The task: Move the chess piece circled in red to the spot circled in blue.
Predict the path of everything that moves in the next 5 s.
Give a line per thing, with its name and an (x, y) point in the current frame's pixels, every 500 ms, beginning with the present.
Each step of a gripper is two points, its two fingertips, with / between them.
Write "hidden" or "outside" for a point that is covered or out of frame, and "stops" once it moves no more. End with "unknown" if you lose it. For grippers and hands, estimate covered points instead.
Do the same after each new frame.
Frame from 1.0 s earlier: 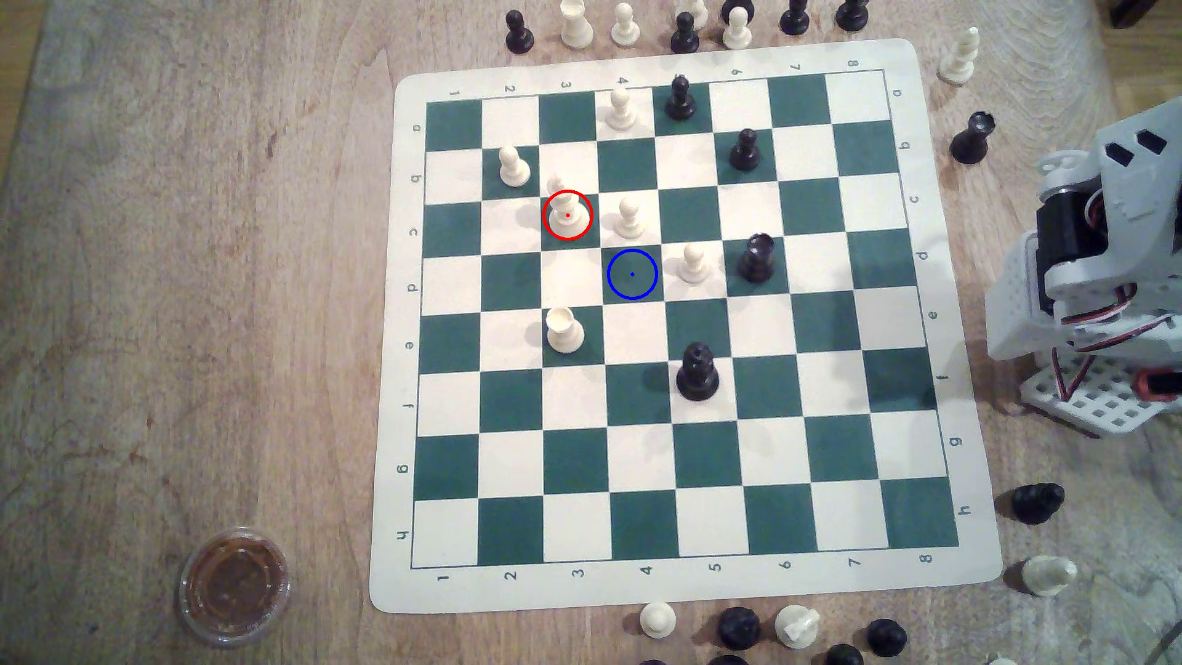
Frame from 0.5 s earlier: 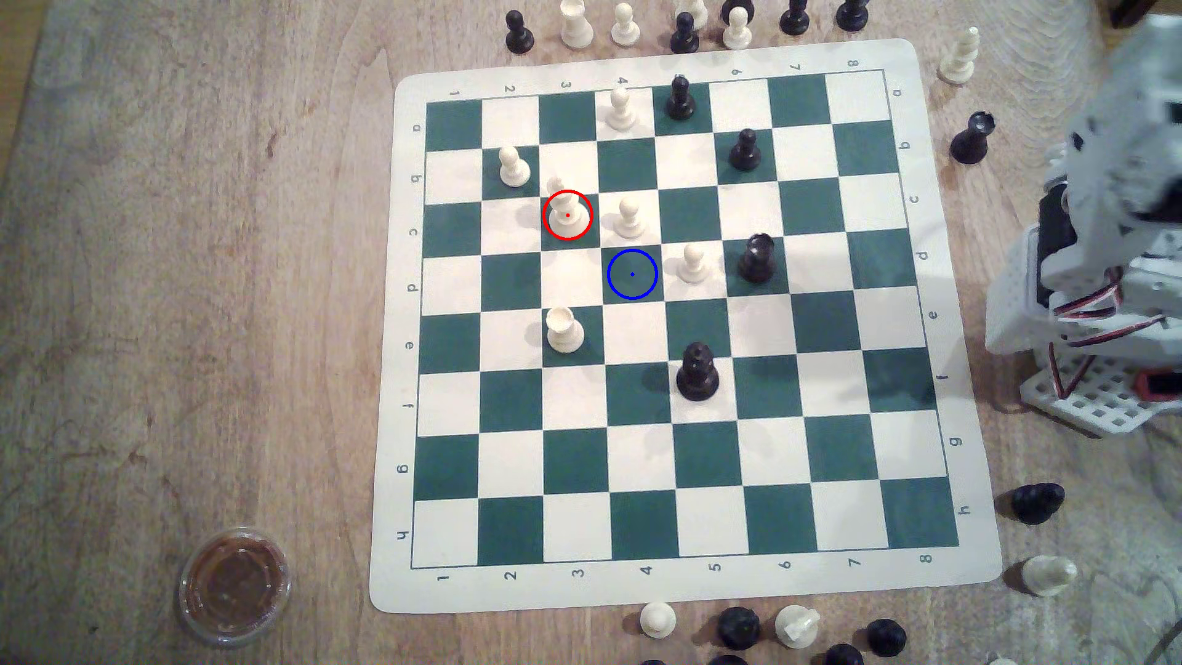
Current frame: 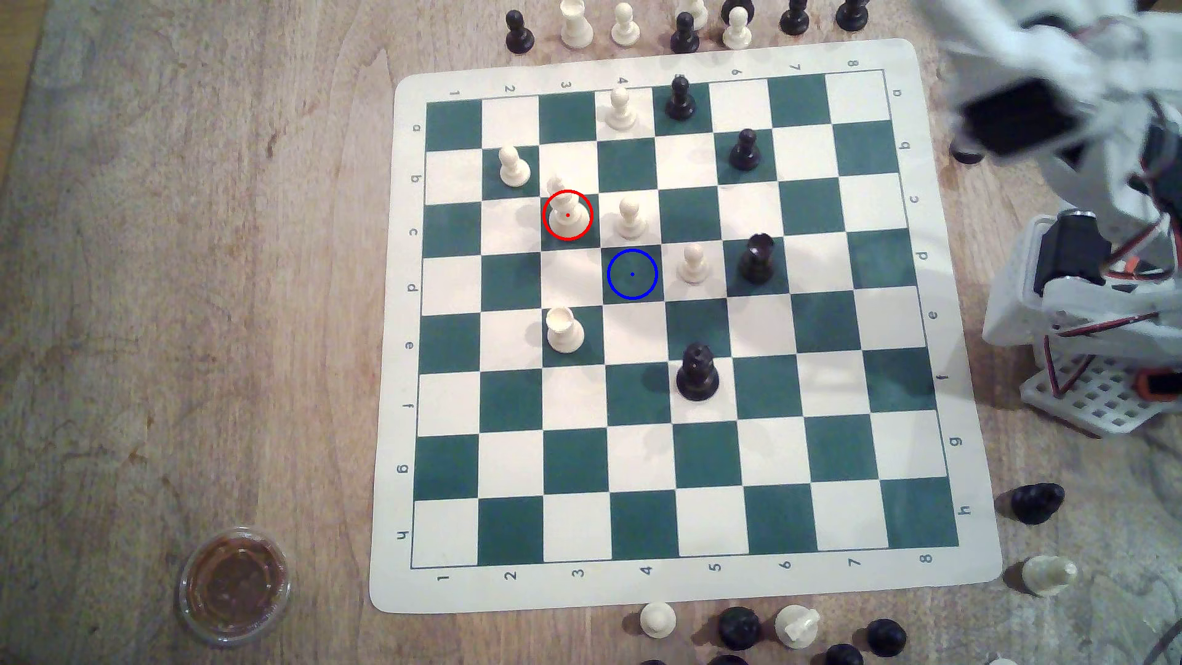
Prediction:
white chess king: (565, 207) (565, 207) (565, 207) (565, 207) (565, 207) (565, 207) (565, 207) (565, 206) (576, 209) (604, 218) (627, 233)
gripper: outside (622, 62)/(622, 62) (592, 131)/(595, 127) (567, 176)/(583, 146) (572, 208)/(589, 173) (557, 222)/(572, 188) (546, 209)/(559, 179) (546, 208)/(555, 190) (545, 214)/(551, 200) (539, 183)/(546, 169) (622, 255)/(626, 239)

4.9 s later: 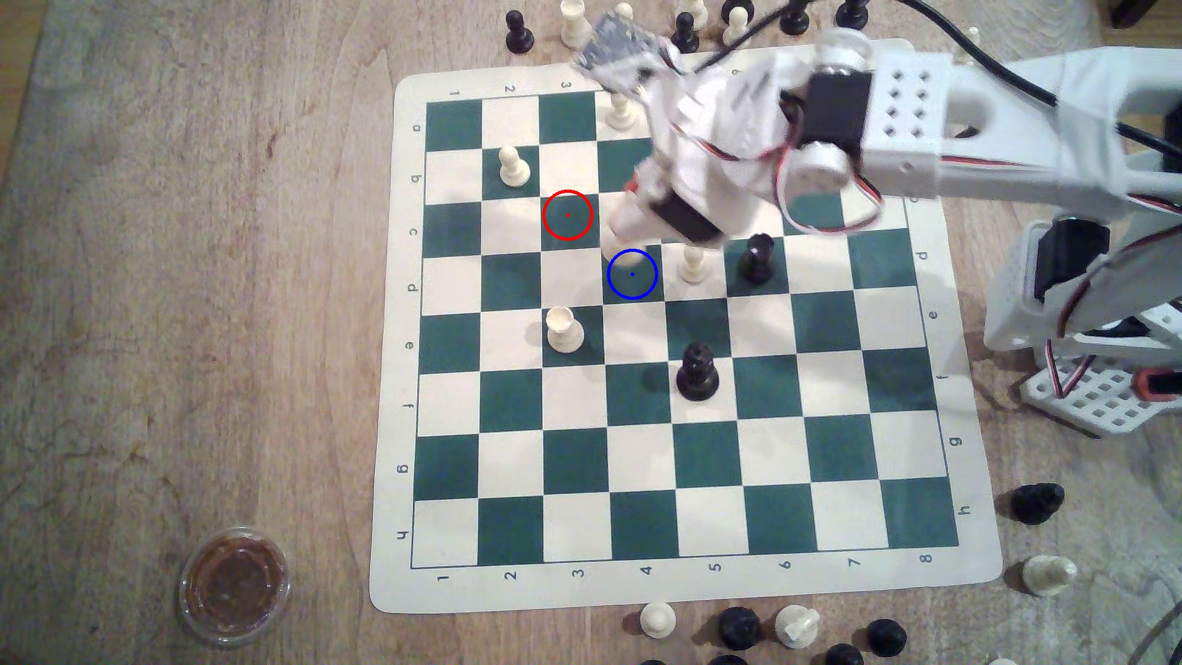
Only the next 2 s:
white chess king: (626, 225) (632, 264) stops
gripper: (609, 234)/(613, 218) (613, 264)/(616, 249) (622, 269)/(625, 254) (617, 268)/(620, 253) (615, 259)/(619, 245)

